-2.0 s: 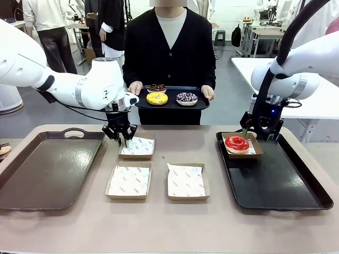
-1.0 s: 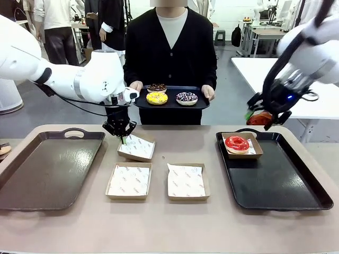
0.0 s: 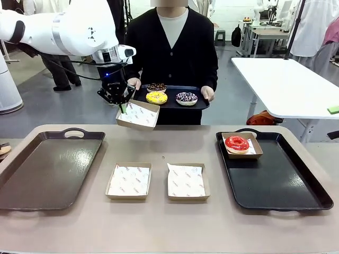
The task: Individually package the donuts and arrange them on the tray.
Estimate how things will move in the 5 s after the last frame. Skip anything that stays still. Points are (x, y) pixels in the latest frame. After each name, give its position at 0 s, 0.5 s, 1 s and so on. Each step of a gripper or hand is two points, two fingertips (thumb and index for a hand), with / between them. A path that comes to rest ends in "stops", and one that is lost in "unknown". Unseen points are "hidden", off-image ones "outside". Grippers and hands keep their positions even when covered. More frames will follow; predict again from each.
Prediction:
paper-lined cardboard box: (138, 115) (139, 115) (139, 115) (139, 115) (139, 115) (139, 116) (139, 116) (139, 116) (133, 115) (102, 110) (77, 118)
chocolate sprinkle donut: (156, 88) (156, 88) (156, 91) (153, 74) (150, 100) (146, 112) (143, 118) (143, 118) (136, 117) (106, 113) (82, 120)
dark donut with white drizzle: (186, 98) (186, 98) (186, 101) (186, 101) (186, 101) (186, 101) (185, 102) (180, 102) (176, 101) (177, 101) (181, 100)
yellow frosted donut: (157, 98) (157, 98) (157, 101) (157, 101) (157, 101) (157, 101) (156, 101) (151, 101) (147, 102) (147, 101) (150, 100)
dark blue serving tray: (171, 97) (172, 98) (172, 99) (171, 99) (171, 99) (171, 100) (170, 100) (165, 100) (161, 101) (162, 100) (165, 100)
hand on the left: (137, 89)/(132, 92) (166, 81)/(163, 85) (165, 90)/(162, 94) (165, 71)/(163, 74) (165, 94)/(160, 99) (161, 98)/(157, 103) (154, 98)/(150, 102) (139, 97)/(137, 100) (127, 97)/(125, 99) (126, 97)/(122, 99) (130, 96)/(126, 100)
hand on the right: (206, 98)/(209, 101) (206, 98)/(209, 101) (206, 99)/(209, 102) (205, 99)/(209, 102) (205, 99)/(209, 102) (205, 100)/(209, 102) (204, 100)/(208, 102) (200, 100)/(203, 102) (196, 100)/(200, 102) (196, 99)/(200, 102) (201, 99)/(204, 102)
robot's left gripper: (124, 112)/(123, 112) (125, 112)/(124, 112) (125, 112)/(124, 112) (125, 112)/(124, 112) (125, 112)/(124, 112) (125, 112)/(124, 112) (125, 112)/(124, 112) (125, 112)/(124, 112) (123, 112)/(122, 112) (85, 104)/(85, 104) (57, 114)/(57, 114)
robot's right gripper: (328, 137)/(328, 114) (329, 144)/(331, 121) (329, 144)/(331, 121) (329, 144)/(331, 121) (330, 144)/(331, 121) (330, 144)/(331, 121) (330, 144)/(331, 121) (330, 144)/(331, 121) (322, 146)/(321, 125) (290, 132)/(277, 117) (260, 133)/(238, 127)

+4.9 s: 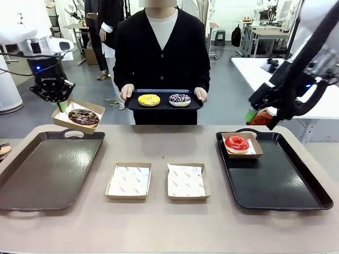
paper-lined cardboard box: (78, 116) (70, 125) (72, 129) (72, 131) (71, 132) (72, 134) (74, 135) (76, 137) (77, 140) (78, 143) (78, 144)
chocolate sprinkle donut: (84, 118) (75, 128) (77, 131) (77, 133) (76, 135) (76, 136) (78, 138) (79, 140) (80, 143) (81, 145) (82, 147)
dark donut with white drizzle: (180, 100) (185, 101) (188, 101) (189, 101) (189, 100) stops
yellow frosted donut: (149, 100) (154, 101) stops
dark blue serving tray: (164, 99) (169, 100) stops
hand on the left: (129, 96)/(125, 100) (133, 96)/(130, 99) stops
hand on the right: (200, 98)/(203, 102) (204, 99)/(208, 102) (207, 99)/(210, 103) (208, 99)/(211, 102) (209, 99)/(212, 102) (208, 99)/(212, 102) stops
robot's left gripper: (61, 112)/(61, 112) (54, 122)/(54, 122) (58, 127)/(57, 127) (58, 127)/(57, 127) (58, 127)/(57, 127) (58, 130)/(57, 130) (61, 132)/(61, 132) (62, 133)/(61, 133) (63, 135)/(63, 135) (64, 138)/(63, 138) (64, 140)/(64, 140)
robot's right gripper: (266, 130)/(244, 122) (240, 150)/(217, 147) (233, 156)/(211, 154) (233, 156)/(211, 154) (232, 156)/(210, 155) (226, 166)/(201, 165) (227, 170)/(201, 169) (222, 173)/(196, 172) (221, 175)/(196, 174) (220, 178)/(195, 177) (219, 178)/(194, 177)

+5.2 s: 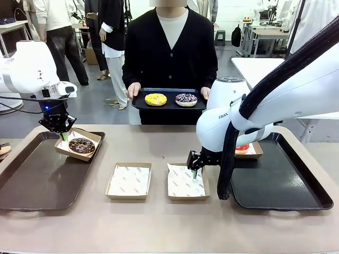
paper-lined cardboard box: (188, 182) (188, 182) (188, 182) (189, 182) (190, 181) (191, 172) (192, 136) (189, 118) (185, 117) stops
hand on the left: (135, 96)/(132, 99) (135, 96)/(132, 99) (135, 96)/(132, 99) (135, 95)/(132, 99) (136, 95)/(132, 98) (136, 94)/(132, 98) (136, 94)/(132, 98) (136, 94)/(132, 98) (135, 90)/(131, 97) (154, 83)/(151, 93) (187, 83)/(184, 90)
robot's left gripper: (65, 139)/(63, 139) (69, 139)/(60, 139) (74, 137)/(54, 137) (75, 136)/(53, 136) (75, 136)/(53, 136) (77, 127)/(56, 132) (55, 114)/(41, 127) (34, 109)/(30, 130) (17, 105)/(18, 128) (21, 112)/(18, 135) (22, 115)/(19, 137)
robot's right gripper: (219, 178)/(194, 177) (218, 178)/(194, 177) (218, 179)/(194, 178) (213, 181)/(198, 181) (206, 181)/(205, 181) (206, 172)/(206, 172) (209, 131)/(209, 131) (205, 116)/(204, 116) (202, 115)/(202, 115) (202, 118)/(201, 118) (201, 118)/(201, 118)

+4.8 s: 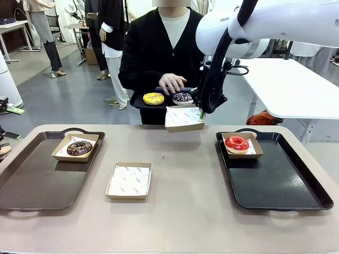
paper-lined cardboard box: (185, 118) (185, 118) (185, 118) (185, 118) (185, 119) (185, 119) (185, 119) (185, 119) (187, 120) (203, 123) (240, 137)
dark donut with white drizzle: (183, 99) (182, 95) (181, 98) (184, 116) (184, 117) (184, 118) (184, 118) (184, 118) (185, 119) (201, 122) (236, 136)
yellow frosted donut: (154, 99) (154, 101) (155, 102) (156, 103) (153, 104) (148, 104) (142, 104) (140, 103) (146, 103) (153, 102) (155, 100)
dark blue serving tray: (168, 98) (169, 100) (170, 101) (171, 102) (167, 102) (163, 103) (157, 103) (155, 103) (161, 103) (167, 102) (171, 100)
hand on the left: (186, 81)/(183, 88) (189, 86)/(185, 92) (191, 93)/(186, 99) (195, 107)/(193, 119) (156, 99)/(151, 108) (130, 96)/(123, 102) (123, 100)/(118, 103) (122, 99)/(116, 103) (128, 98)/(122, 102) (135, 97)/(128, 101) (138, 96)/(131, 100)
hand on the right: (202, 98)/(206, 101) (202, 99)/(206, 101) (203, 99)/(206, 102) (203, 100)/(207, 103) (201, 101)/(204, 103) (198, 101)/(201, 104) (193, 102)/(196, 104) (191, 102)/(195, 104) (197, 102)/(200, 104) (203, 101)/(207, 104) (207, 100)/(210, 103)
robot's left gripper: (23, 115)/(19, 138) (22, 115)/(19, 137) (22, 115)/(19, 137) (22, 115)/(19, 137) (22, 115)/(19, 137) (22, 115)/(19, 137) (22, 115)/(19, 137) (22, 115)/(19, 137) (22, 115)/(19, 137) (29, 110)/(20, 131) (56, 102)/(37, 116)
robot's right gripper: (201, 118)/(201, 118) (201, 118)/(201, 118) (201, 118)/(201, 118) (201, 118)/(201, 118) (201, 118)/(201, 118) (201, 118)/(201, 118) (201, 118)/(201, 118) (201, 118)/(201, 118) (201, 118)/(201, 118) (215, 119)/(214, 119) (258, 133)/(257, 133)

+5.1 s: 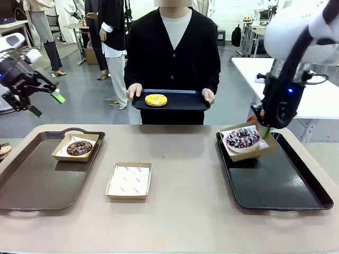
paper-lined cardboard box: (247, 141) (258, 159) (261, 165) (262, 166) (262, 166) (262, 166) (262, 166) (261, 166) (259, 167) (257, 168) (256, 171)
dark donut with white drizzle: (243, 140) (254, 157) (257, 164) (257, 165) (257, 165) (257, 165) (257, 165) (257, 165) (255, 167) (253, 168) (252, 170)
robot's left gripper: (63, 104)/(42, 116) (92, 120)/(67, 125) (108, 138)/(83, 140) (118, 154)/(93, 155) (124, 164)/(98, 164) (123, 168)/(98, 169) (123, 168)/(98, 169) (124, 168)/(98, 169) (129, 174)/(102, 175) stops
robot's right gripper: (263, 138)/(263, 138) (274, 158)/(274, 158) (278, 166)/(278, 166) (278, 166)/(278, 165) (278, 165)/(278, 165) (278, 165)/(278, 165) (278, 165)/(278, 165) (277, 164)/(277, 164) (275, 163)/(275, 163) (271, 167)/(270, 167) (272, 168)/(270, 167)

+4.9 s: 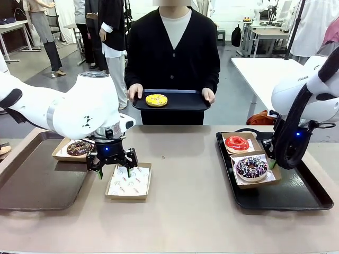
paper-lined cardboard box: (255, 169) (257, 176) stops
paper-lined cardboard box: (129, 181) (129, 181) (131, 181) (134, 178) (131, 166) (129, 147) (134, 131) (138, 123) stops
dark donut with white drizzle: (252, 169) (253, 176) stops
yellow frosted donut: (157, 101) (157, 101) (156, 101) (155, 100) (155, 100) (155, 100) (155, 100) (155, 99) (155, 98) (156, 99) (157, 93)
hand on the left: (140, 97)/(132, 101) (140, 97)/(132, 101) (139, 97)/(132, 101) (139, 97)/(131, 100) (139, 97)/(131, 100) (139, 97)/(131, 100) (139, 97)/(131, 100) (139, 94)/(131, 97) (140, 86)/(131, 90) (156, 93)/(150, 97) (168, 92)/(164, 95)
robot's left gripper: (129, 176)/(103, 178) (125, 178)/(106, 179) (120, 179)/(111, 180) (116, 179)/(116, 179) (115, 174)/(114, 174) (111, 140)/(110, 140) (117, 122)/(116, 122) (122, 118)/(122, 118) stops
robot's right gripper: (271, 168)/(270, 168) (277, 168)/(268, 167) (283, 170)/(261, 166) (286, 168)/(260, 164) (287, 167)/(264, 158) (324, 166)/(311, 146) outside outside stops

